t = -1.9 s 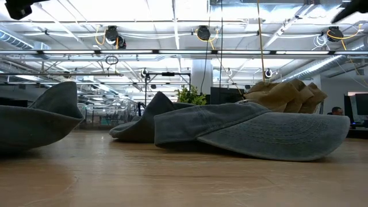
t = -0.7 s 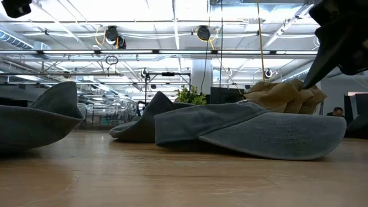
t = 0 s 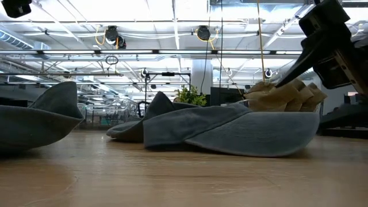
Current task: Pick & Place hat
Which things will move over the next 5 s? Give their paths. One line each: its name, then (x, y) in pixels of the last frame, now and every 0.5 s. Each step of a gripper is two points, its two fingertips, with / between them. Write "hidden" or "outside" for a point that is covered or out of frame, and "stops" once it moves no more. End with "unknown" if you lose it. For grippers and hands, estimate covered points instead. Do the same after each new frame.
gray baseball cap: (231, 130) (220, 124) (220, 87) (221, 50) (217, 25) (206, 20) (195, 15) (188, 12) (186, 12) (152, 5) hidden
robot's right gripper: (272, 74)/(295, 109) (280, 86)/(281, 88) (288, 19)/(288, 20) outside outside outside outside outside outside outside outside

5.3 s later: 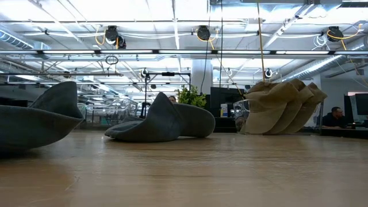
gray baseball cap: hidden hidden hidden hidden hidden hidden (114, 3) (97, 9) (89, 13) (86, 15) (70, 31)
robot's left gripper: outside outside outside outside outside outside outside outside outside outside (88, 5)/(88, 5)

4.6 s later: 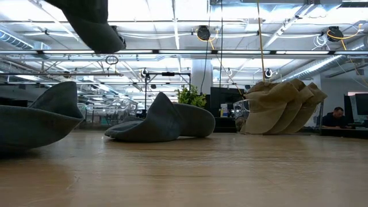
gray baseball cap: (86, 15) (67, 35) (66, 45) (70, 62) (75, 82) (75, 94) (77, 98) (77, 102) (80, 105) stops
robot's left gripper: outside (89, 7)/(89, 7) (84, 21)/(84, 21) (86, 41)/(86, 41) (93, 60)/(93, 60) (90, 73)/(90, 73) (93, 78)/(93, 78) (91, 80)/(94, 80) (93, 77)/(103, 75) (105, 61)/(116, 56) (130, 41)/(136, 25)

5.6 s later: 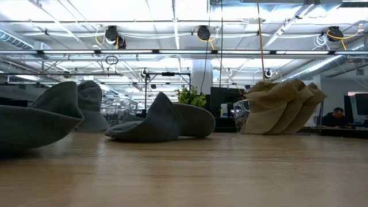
gray baseball cap: (161, 120) (161, 120) (161, 120) (161, 120) (161, 120) (161, 120) (161, 120) (161, 119) (163, 109) (171, 48) (172, 14)
robot's left gripper: outside outside outside outside outside (105, 5)/outside (104, 4)/outside (105, 3)/outside (105, 3)/outside outside outside
robot's right gripper: outside outside outside outside (189, 2)/(198, 23) (193, 44)/(195, 54) (201, 91)/(194, 89) (203, 113)/(197, 107) (200, 109)/(199, 109) (211, 45)/(211, 45) (212, 1)/(212, 1)

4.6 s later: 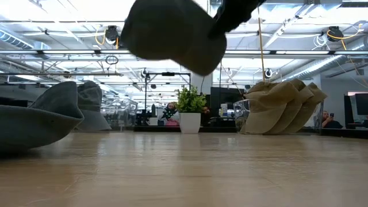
gray baseball cap: (173, 34) (171, 9) (170, 9) (170, 10) (169, 10) (144, 6) (109, 0) (108, 2) (107, 3) (108, 8) (109, 23)
robot's left gripper: outside outside outside outside outside outside outside outside outside outside (125, 1)/(126, 1)
robot's right gripper: (213, 35)/(213, 35) outside outside outside outside outside/(206, 3) outside/(209, 4) outside outside outside outside

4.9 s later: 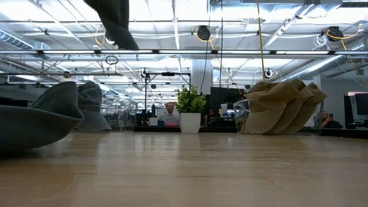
gray baseball cap: (109, 13) (107, 50) (99, 78) (94, 98) (93, 101) (96, 102) (97, 105) stops
robot's left gripper: outside (118, 26)/(118, 25) (112, 53)/(113, 52) (103, 76)/(104, 75) (98, 77)/(102, 76) (110, 72)/(120, 63) (109, 51)/(121, 43) (121, 1)/outside outside outside outside

